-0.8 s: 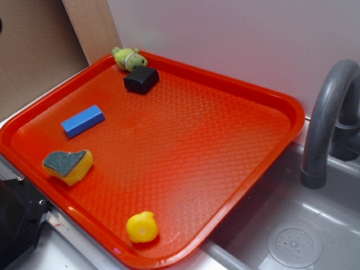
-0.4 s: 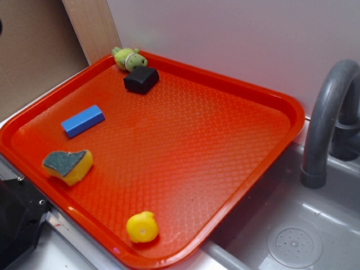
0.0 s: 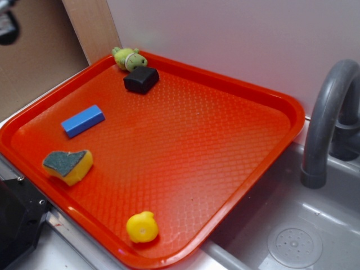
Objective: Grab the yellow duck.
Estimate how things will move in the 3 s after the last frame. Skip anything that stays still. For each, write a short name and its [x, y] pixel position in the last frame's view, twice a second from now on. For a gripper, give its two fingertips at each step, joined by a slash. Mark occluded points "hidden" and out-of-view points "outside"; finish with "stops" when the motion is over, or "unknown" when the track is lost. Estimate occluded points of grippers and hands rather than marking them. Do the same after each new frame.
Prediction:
yellow rubber duck: [142, 227] [142, 227] [142, 227] [142, 229] [145, 238] [142, 233] [133, 191]
robot's right gripper: outside/[18, 41] [85, 56]/[100, 64] [102, 133]/[114, 156] [122, 183]/[136, 213] [130, 228]/[138, 269] [130, 232]/[138, 264] [122, 198]/[130, 216]

